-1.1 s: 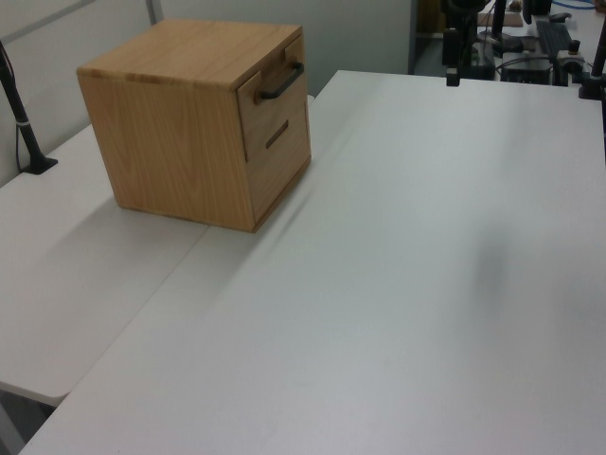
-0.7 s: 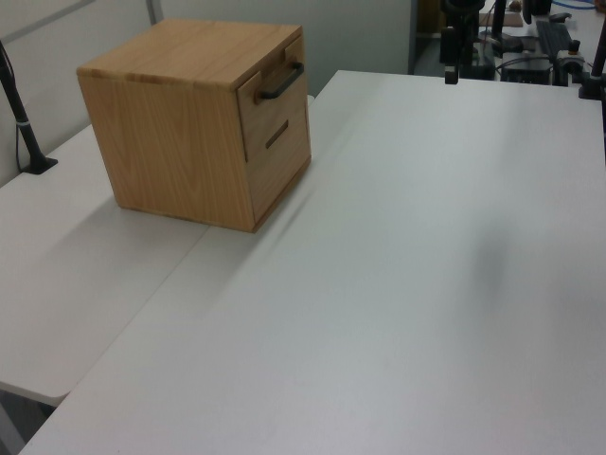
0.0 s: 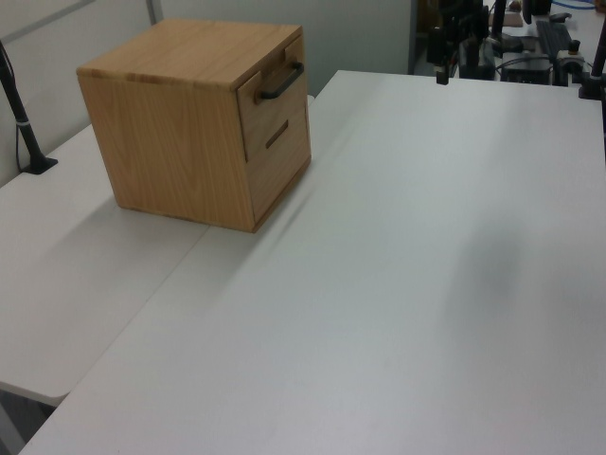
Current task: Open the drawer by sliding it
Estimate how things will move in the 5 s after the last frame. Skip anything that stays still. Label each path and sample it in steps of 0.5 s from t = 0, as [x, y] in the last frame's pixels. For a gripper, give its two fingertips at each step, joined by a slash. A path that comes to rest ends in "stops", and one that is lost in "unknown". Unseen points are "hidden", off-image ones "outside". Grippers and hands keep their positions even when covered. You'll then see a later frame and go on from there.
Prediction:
wooden drawer with black handle: [233, 97] [233, 97] [233, 97] [233, 97] [233, 97] [233, 97] [233, 97] [247, 98] [286, 102] [309, 103] [313, 103]
gripper: [471, 67]/[444, 84] [451, 62]/[406, 63] [393, 79]/[351, 63] [335, 86]/[303, 58] [301, 90]/[283, 66] [287, 88]/[278, 74] [284, 90]/[280, 83] [300, 91]/[296, 85] [347, 94]/[342, 88] [375, 94]/[370, 88] [396, 83]/[378, 66]

